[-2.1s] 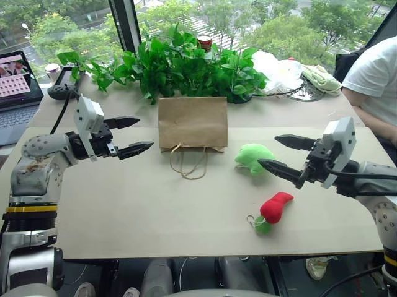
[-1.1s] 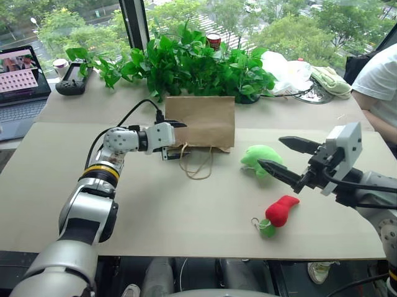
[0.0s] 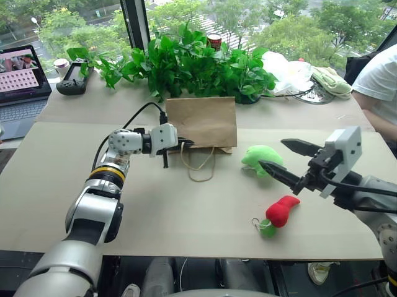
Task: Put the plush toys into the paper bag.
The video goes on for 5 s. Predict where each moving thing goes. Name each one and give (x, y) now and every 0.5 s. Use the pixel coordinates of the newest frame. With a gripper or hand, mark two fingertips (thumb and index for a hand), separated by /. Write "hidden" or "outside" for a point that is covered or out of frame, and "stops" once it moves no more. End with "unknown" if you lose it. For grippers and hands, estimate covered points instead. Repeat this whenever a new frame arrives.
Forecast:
green plush toy: (262, 160) (261, 160) (261, 160) (261, 160) (261, 160) (261, 160) (261, 160) hidden (261, 160) (259, 159) (265, 137)
left gripper: (194, 143)/(192, 145) (190, 130)/(189, 133) (188, 121)/(187, 124) (190, 119)/(189, 122) (191, 118)/(190, 121) (190, 111)/(189, 114) (192, 104)/(192, 106) stops
right gripper: (280, 141)/(259, 161) (262, 146)/(242, 165) (238, 148)/(222, 164) (206, 153)/(202, 155) (204, 150)/(202, 154) (207, 155)/(204, 160) (208, 155)/(205, 160) (236, 140)/(222, 150) (264, 150)/(250, 164) (259, 154)/(254, 165) (269, 140)/(262, 145)

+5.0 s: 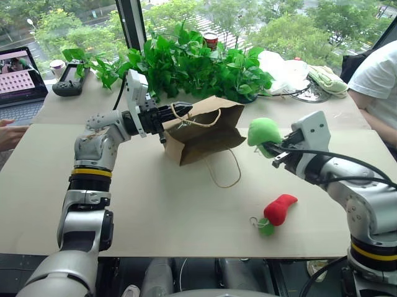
brown paper bag: (202, 131) (200, 130) (198, 129) stops
green plush toy: (265, 137) (241, 137) (222, 132) (209, 129) (205, 130) (201, 130) (202, 131) stops
red chili plush toy: (277, 213) (277, 213) (278, 214) (278, 214) (280, 215) (279, 215) (279, 215) (277, 212) (273, 200) (252, 186) (225, 179)
right gripper: (269, 140)/(262, 145) (243, 136)/(238, 143) (222, 127)/(218, 137) (214, 121)/(212, 134) (252, 128)/(240, 141) (283, 164)/(268, 176) (286, 192)/(268, 205) (283, 200)/(270, 210) (274, 189)/(267, 195) (251, 165)/(244, 170) (217, 136)/(211, 141)
human hand: (14, 121)/(29, 127) (17, 126)/(25, 128) (18, 133)/(19, 130) (17, 136)/(17, 131) (9, 133)/(20, 131) (12, 133)/(9, 128) outside outside outside outside outside

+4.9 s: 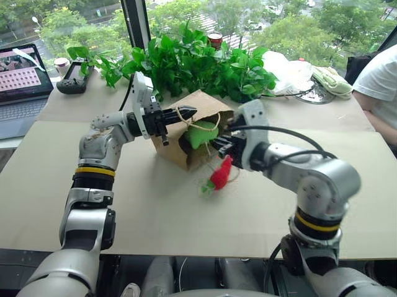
brown paper bag: (195, 129) (195, 129) (195, 130) (195, 130) (195, 130) (195, 130) (193, 128) (192, 129) (192, 129) (192, 129) (210, 125)
green plush toy: (202, 133) (203, 132) (203, 132) (203, 132) (204, 132) (204, 132) hidden (203, 132) (202, 132) (201, 132) (215, 121)
red chili plush toy: (219, 177) (248, 189) (259, 193) (255, 191) (240, 177) (213, 148) hidden hidden hidden hidden hidden
right gripper: (216, 137)/(210, 142) (219, 131)/(214, 136) (253, 165)/(239, 176) (251, 176)/(241, 190) (238, 167)/(231, 179) (209, 139)/(200, 150) (189, 130)/(181, 140) (204, 128)/(187, 148) (211, 152)/(202, 166) (212, 162)/(208, 168) (238, 127)/(236, 129)

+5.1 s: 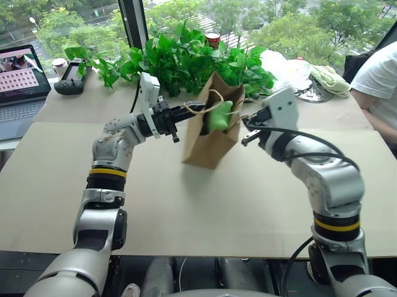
brown paper bag: (214, 124) (225, 145) (219, 126) (221, 132) (221, 137) (222, 137) (223, 137) (221, 137) (217, 137) stops
green plush toy: (219, 118) (225, 144) (221, 125) (225, 133) (225, 137) (226, 137) (227, 137) (224, 137) (220, 137) hidden hidden
left gripper: (205, 104)/(205, 107) (203, 116)/(202, 119) (211, 98)/(211, 101) (211, 106)/(210, 108) (208, 116)/(212, 119) (187, 111)/(202, 120) (171, 123)/(184, 129) (183, 135)/(196, 148) (189, 146)/(203, 163) (195, 147)/(209, 164) (202, 145)/(215, 157)
right gripper: (245, 118)/(243, 120) (236, 139)/(233, 141) (246, 127)/(243, 129) (244, 127)/(242, 129) (243, 125)/(237, 131) (259, 113)/(234, 134) (267, 130)/(251, 150) (243, 154)/(241, 156) (218, 141)/(216, 143) (209, 139)/(207, 141) (207, 141)/(205, 143)

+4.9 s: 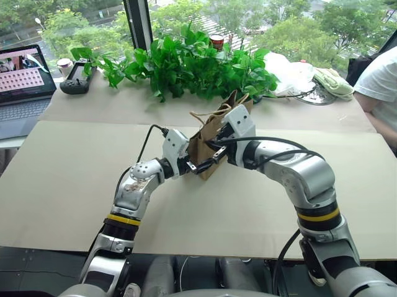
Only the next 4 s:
brown paper bag: (216, 137) (218, 136) (214, 133) (208, 140) (208, 170) (209, 176) (213, 170) stops
left gripper: (202, 145)/(216, 159) (204, 145)/(209, 151) (200, 141)/(202, 143) (191, 145)/(193, 147) (186, 166)/(188, 168) (188, 174)/(189, 176) (192, 169)/(194, 171) (189, 160)/(192, 179) (173, 132)/(174, 155)
right gripper: (207, 141)/(205, 143) (206, 141)/(204, 143) (221, 143)/(219, 145) (246, 147)/(245, 150) (260, 150)/(259, 152) (267, 152)/(267, 154) stops

